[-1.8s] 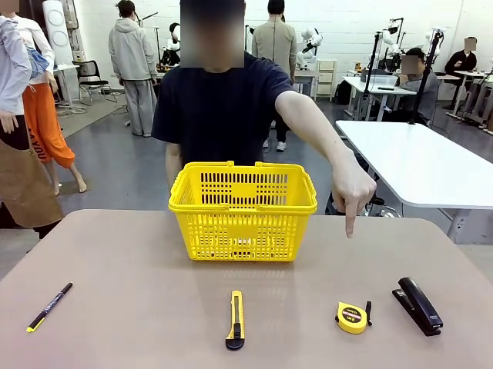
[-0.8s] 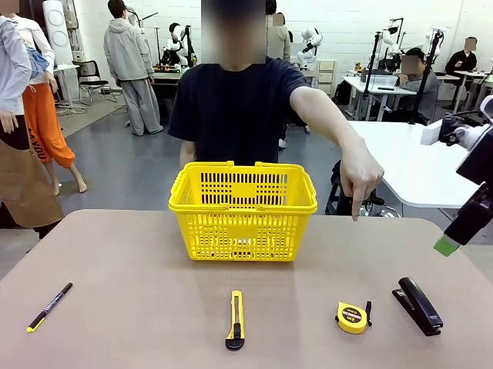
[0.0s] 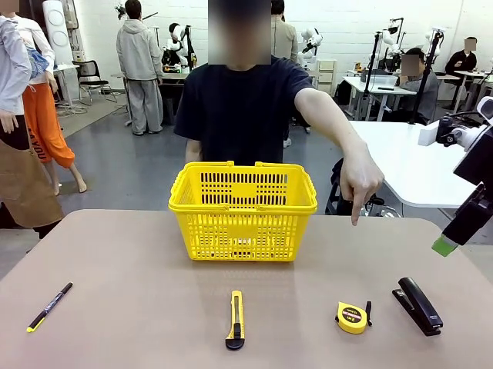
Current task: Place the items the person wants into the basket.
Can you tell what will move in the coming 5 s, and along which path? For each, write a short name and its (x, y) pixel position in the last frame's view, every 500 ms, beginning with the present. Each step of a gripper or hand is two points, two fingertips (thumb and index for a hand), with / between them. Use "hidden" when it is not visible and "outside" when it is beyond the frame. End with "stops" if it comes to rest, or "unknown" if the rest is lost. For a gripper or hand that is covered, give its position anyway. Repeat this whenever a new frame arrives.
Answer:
person's hand: (346, 198)/(354, 225) (346, 204)/(353, 231) (340, 201)/(344, 217) (343, 201)/(351, 207) outside outside outside outside outside outside outside
robot's right gripper: (459, 227)/(439, 250) (429, 252)/(393, 266) (398, 250)/(361, 258) (400, 255)/(363, 264) (397, 260)/(356, 265) (376, 296)/(330, 293) (364, 305)/(321, 301) (370, 310)/(327, 303) (371, 312)/(329, 306) (371, 316)/(330, 310) (371, 317)/(330, 312)

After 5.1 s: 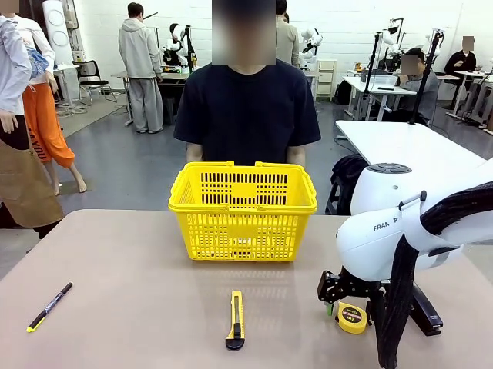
yellow tape measure: (352, 317) (352, 317) (351, 320) (351, 321) (356, 313) (387, 259) (385, 223) (378, 217) (345, 188) (314, 172) (290, 178)
robot's right gripper: (371, 318)/(330, 312) (371, 318)/(330, 313) (357, 322)/(340, 320) (353, 319)/(343, 318) (366, 312)/(338, 310) (401, 260)/(365, 260) (402, 222)/(364, 222) (402, 221)/(364, 221) (395, 214)/(358, 215) (303, 150)/(276, 152) (273, 153)/(250, 157)

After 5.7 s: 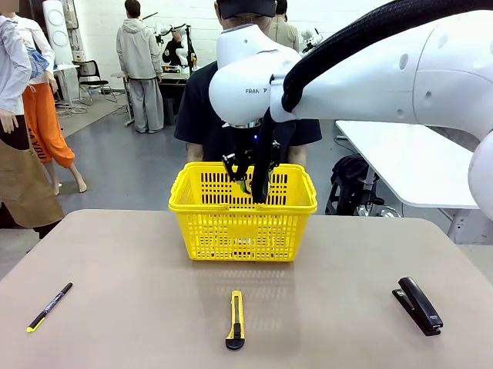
yellow tape measure: (255, 187) (257, 197) (259, 207) (263, 243) stops
robot's right gripper: (267, 183)/(246, 189) (273, 201)/(253, 208) (279, 201)/(254, 211) (280, 199)/(251, 210) (281, 191)/(251, 203) (324, 158)/(289, 172) (428, 177)/(388, 182) (442, 200)/(401, 203) stops

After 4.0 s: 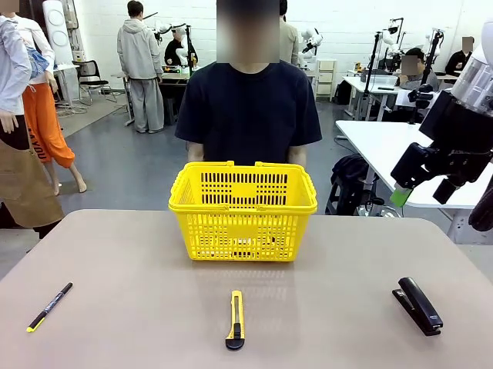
person's hand: outside outside outside outside outside outside outside outside (285, 102)/(286, 98) (252, 193)/(249, 216) (246, 208)/(245, 236)
robot's right gripper: (437, 201)/(397, 203) (438, 201)/(397, 203) (438, 201)/(397, 203) (438, 201)/(397, 203) (464, 178)/(430, 174) outside outside outside outside outside outside

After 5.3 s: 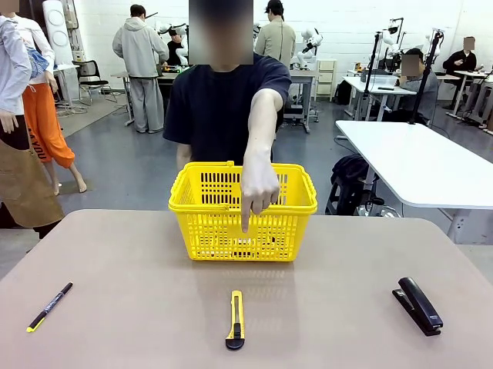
person's hand: (246, 205)/(245, 232) (242, 205)/(240, 233) (244, 206)/(244, 233) (247, 197)/(244, 224) (255, 189)/(250, 216) (258, 188)/(251, 215) (258, 189)/(252, 216) (259, 190)/(252, 216) (258, 191)/(252, 217) (260, 191)/(254, 218) (264, 191)/(258, 217)
robot's left gripper: outside outside outside outside (6, 146)/(19, 136) (109, 214)/(87, 203) (138, 247)/(106, 237) (138, 247)/(106, 237) (139, 247)/(106, 237) (188, 288)/(150, 274) (231, 307)/(186, 302)

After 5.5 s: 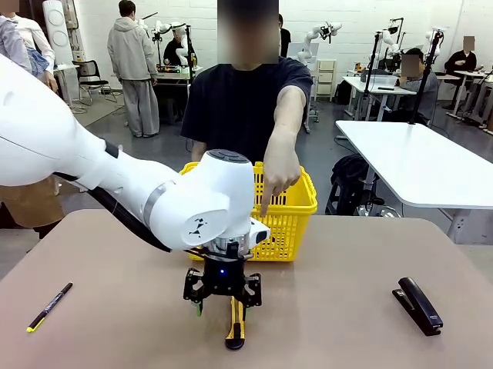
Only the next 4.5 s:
yellow and black utility knife: (236, 321) (236, 321) (236, 321) (236, 321) (236, 321) (236, 321) (234, 320) (232, 318) (229, 295) (238, 266)
person's hand: (267, 190)/(263, 216) (287, 134)/(273, 135) outside outside outside outside outside outside outside outside
robot's left gripper: (243, 317)/(201, 313) (256, 312)/(215, 308) (256, 310)/(216, 306) (255, 310)/(215, 306) (256, 317)/(216, 312) (248, 320)/(222, 316) (243, 322)/(228, 319) (241, 321)/(230, 319) (238, 300)/(226, 297) (252, 264)/(238, 261)

